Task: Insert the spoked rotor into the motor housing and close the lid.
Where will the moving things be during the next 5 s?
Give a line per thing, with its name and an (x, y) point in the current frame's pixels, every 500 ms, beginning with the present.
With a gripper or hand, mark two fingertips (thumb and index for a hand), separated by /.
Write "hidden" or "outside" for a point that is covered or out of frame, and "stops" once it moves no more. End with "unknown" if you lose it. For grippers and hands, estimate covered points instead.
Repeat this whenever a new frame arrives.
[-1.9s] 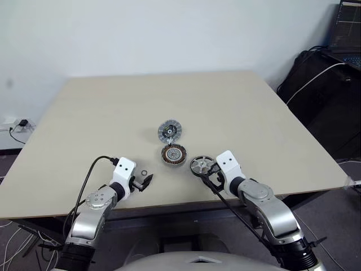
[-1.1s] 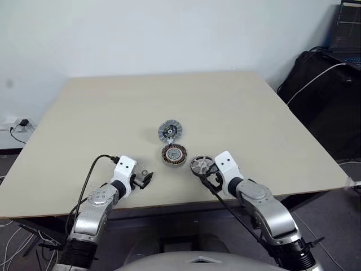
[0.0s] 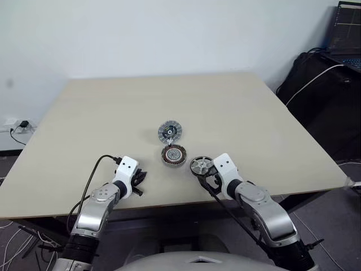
small metal ring: (144, 173) (170, 148) (175, 151) (174, 154) (174, 154) (174, 154) hidden hidden hidden hidden hidden
left gripper: (142, 169)/(147, 172) (167, 145)/(172, 147) (174, 148)/(179, 150) (172, 151)/(180, 154) (149, 148)/(165, 151) (132, 169)/(152, 173) (133, 170)/(154, 174) (134, 171)/(156, 176) (135, 171)/(157, 176) stops
right gripper: (198, 177)/(213, 166) (193, 172)/(208, 164) (192, 172)/(208, 164) (191, 172)/(206, 163) (195, 164)/(199, 161) (177, 152)/(180, 150) (166, 152)/(169, 151) (165, 153)/(169, 151) (166, 154)/(169, 152) (166, 154)/(169, 152) (162, 155)/(166, 152)

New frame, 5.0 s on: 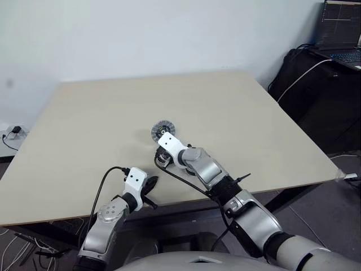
spoked rotor: (196, 165) (196, 165) (196, 165) (198, 165) (198, 165) (198, 165) (197, 164) (195, 162) (192, 161) (179, 155) (166, 149)
right gripper: (162, 155)/(166, 152) (165, 154)/(168, 152) (168, 154)/(171, 151) (204, 156)/(222, 151) (213, 164)/(215, 159) (214, 175)/(207, 163) (210, 173)/(204, 161) (205, 167)/(201, 158) (200, 163)/(197, 156) (187, 157)/(184, 150) (173, 151)/(170, 145)

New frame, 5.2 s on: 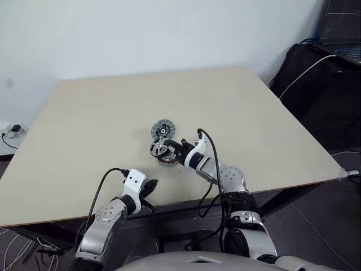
spoked rotor: (161, 147) (162, 151) (160, 152) (159, 152) (160, 152) (163, 150) (167, 149) stops
right gripper: (168, 148)/(165, 142) (170, 151)/(167, 143) (173, 144)/(178, 140) (164, 138)/(180, 138) (150, 147)/(162, 140) (158, 150)/(165, 142) (164, 149)/(170, 141) (165, 151)/(170, 141) (165, 153)/(170, 141) (167, 154)/(170, 142) (167, 156)/(170, 143)

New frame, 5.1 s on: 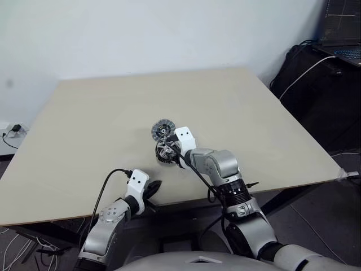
spoked rotor: (167, 150) (167, 151) (167, 151) (168, 152) (168, 153) (168, 153) (170, 152) (173, 151) (175, 150) hidden hidden
motor housing with copper coils: (168, 155) (168, 155) (168, 155) (168, 155) (168, 155) (168, 155) (170, 154) (173, 153) (175, 151) (191, 148) (191, 147)
round lid with circuit board: (163, 130) (163, 130) (163, 130) (163, 130) (163, 130) (163, 130) (165, 130) (168, 129) (171, 128) (186, 126) (186, 126)
right gripper: (168, 156)/(170, 143) (167, 154)/(170, 144) (167, 152)/(170, 144) (167, 150)/(170, 144) (170, 141)/(175, 134) (176, 136)/(182, 125) (176, 138)/(183, 125) (174, 141)/(182, 126) (171, 143)/(180, 128) stops
hand on the left: outside outside outside outside outside (333, 174)/(327, 185) (302, 168)/(297, 179) (252, 159)/(247, 169) (201, 150)/(196, 159) (195, 149)/(183, 158) (194, 148)/(183, 156)
hand on the right: outside outside outside outside outside outside outside outside (183, 145)/(177, 139) (195, 144)/(188, 140) (196, 144)/(189, 140)

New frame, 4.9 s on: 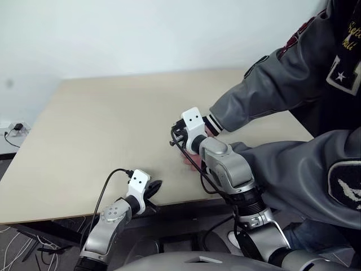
spoked rotor: hidden hidden (217, 136) hidden (197, 156) (197, 156) (197, 156) (197, 156) (197, 156) (196, 156) (193, 156)
motor housing with copper coils: (191, 147) (191, 147) (188, 148) (169, 152) stops
round lid with circuit board: (186, 126) (186, 126) (182, 127) (167, 128) stops
right gripper: (171, 143)/(180, 128) (171, 143)/(180, 128) (171, 143)/(180, 128) (171, 143)/(180, 128) (171, 143)/(180, 128) (176, 140)/(186, 127) (198, 133)/(214, 132) (204, 154)/(218, 160) (210, 160)/(208, 154) (210, 163)/(199, 149) (204, 162)/(195, 148)
hand on the left: (195, 148)/(183, 156) (194, 148)/(182, 155) (192, 150)/(179, 158) (174, 156)/(170, 167) (211, 174)/(204, 183) outside outside outside outside outside outside
hand on the right: (196, 144)/(188, 140) (197, 143)/(190, 138) (222, 134)/(218, 130) (206, 148)/(200, 143) (198, 150)/(192, 145) (244, 149)/(242, 145) outside outside outside outside outside

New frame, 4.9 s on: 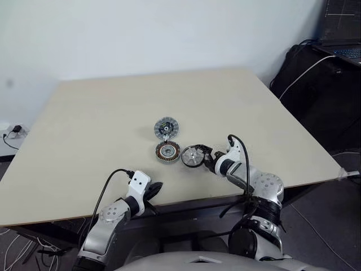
spoked rotor: (193, 156) (193, 155) (188, 152) (171, 139) (164, 142) (166, 147) (168, 149) stops
left gripper: (141, 176)/(163, 182) (140, 176)/(162, 182) (139, 173)/(161, 178) (137, 168)/(158, 168) (136, 170)/(158, 171) stops
right gripper: (204, 163)/(195, 147) (201, 160)/(198, 154) (196, 158)/(192, 152) (180, 146)/(176, 140) (172, 148)/(169, 142) (174, 153)/(170, 147) (181, 148)/(176, 141) (186, 142)/(182, 134) (173, 144)/(176, 139) (166, 147)/(171, 143) (166, 150)/(170, 147)

